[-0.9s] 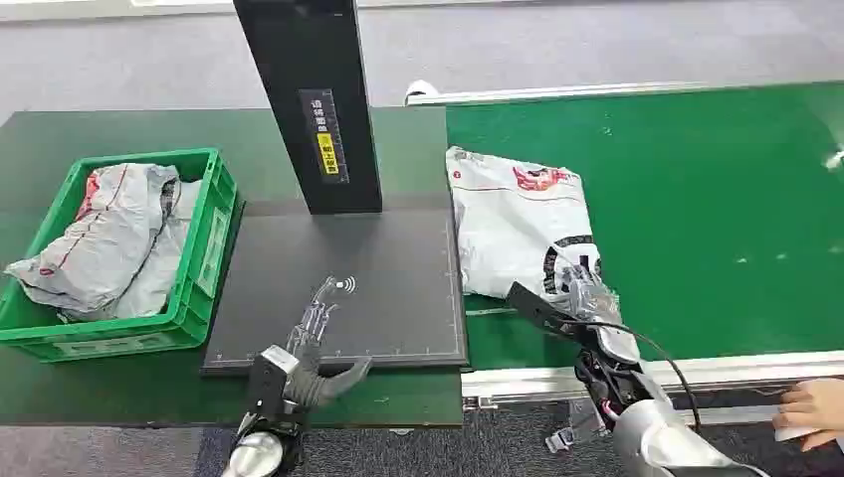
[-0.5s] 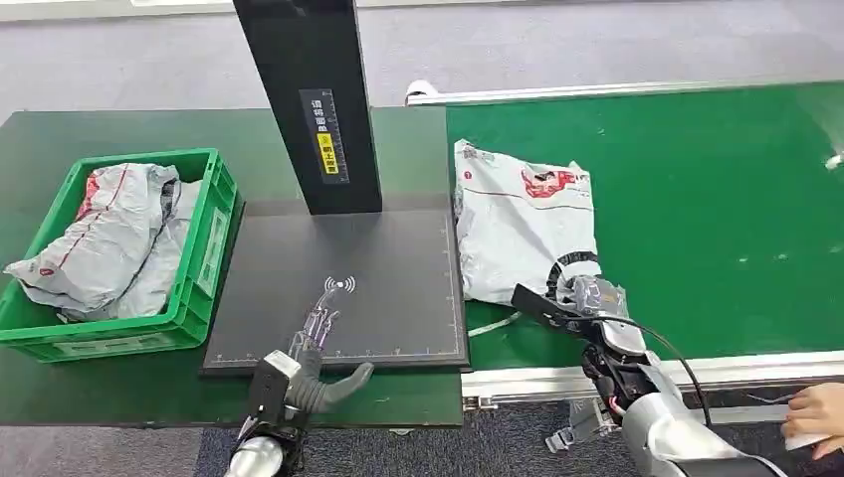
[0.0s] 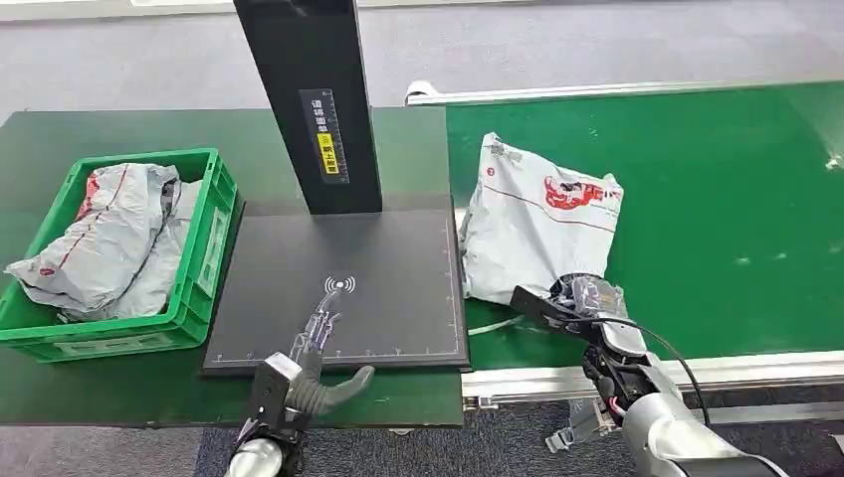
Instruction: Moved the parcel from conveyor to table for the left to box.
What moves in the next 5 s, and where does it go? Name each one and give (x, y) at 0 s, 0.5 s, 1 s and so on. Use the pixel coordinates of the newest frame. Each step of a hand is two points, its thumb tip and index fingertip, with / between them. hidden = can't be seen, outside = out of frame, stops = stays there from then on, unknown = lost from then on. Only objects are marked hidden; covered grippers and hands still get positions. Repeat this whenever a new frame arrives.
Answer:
white plastic parcel with red and black print: (538, 229) (537, 235) (488, 184) (430, 141) (393, 181) (360, 218) (347, 275) (351, 282) (355, 278) (358, 276) (361, 273)
left robot hand: (371, 370)/(335, 291) (365, 357)/(331, 278) (315, 315)/(260, 238) (262, 275)/(191, 202) (230, 257)/(150, 187) (224, 254)/(143, 183) (251, 255)/(179, 181) (295, 275)/(238, 194) (323, 297)/(290, 219) (347, 318)/(339, 245) (371, 340)/(388, 271)
right robot hand: (550, 294)/(558, 279) (531, 283)/(535, 262) (500, 188)/(497, 166) (452, 120)/(437, 90) (349, 198)/(329, 163) (313, 247)/(301, 203) (338, 180)/(322, 134) (432, 201)/(418, 147) (462, 245)/(468, 176) (473, 288)/(502, 202) (484, 331)/(537, 228)

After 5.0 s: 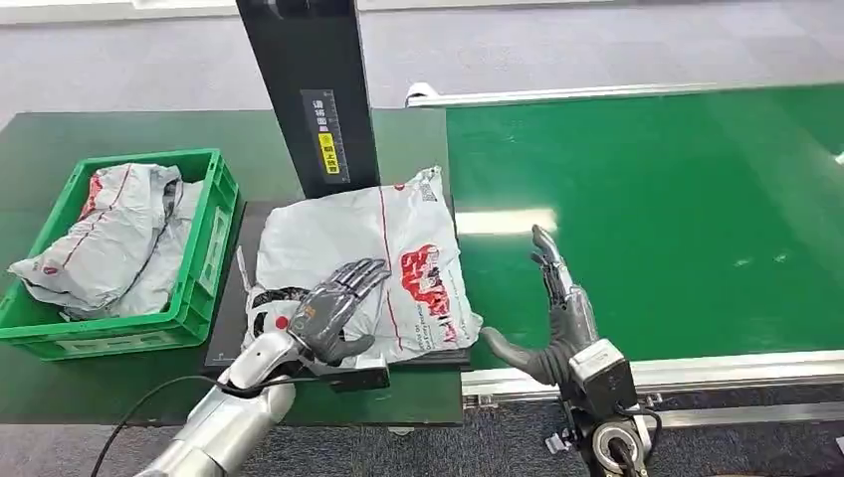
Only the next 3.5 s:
white plastic parcel with red and black print: (361, 273) (364, 265) (340, 233) (299, 184) (118, 138) (38, 190) (38, 213) (22, 231)
left robot hand: (371, 340)/(388, 271) (370, 311)/(380, 277) (331, 285)/(341, 264) (268, 260)/(281, 237) (117, 190)/(123, 172) (22, 210)/(22, 194) (47, 235)/(14, 198) (117, 223)/(47, 163)
right robot hand: (484, 331)/(537, 228) (501, 337)/(559, 235) (511, 340)/(574, 238) (517, 339)/(582, 241) (541, 350)/(616, 255) (548, 348)/(624, 254) (544, 347)/(616, 251) (541, 343)/(611, 248)

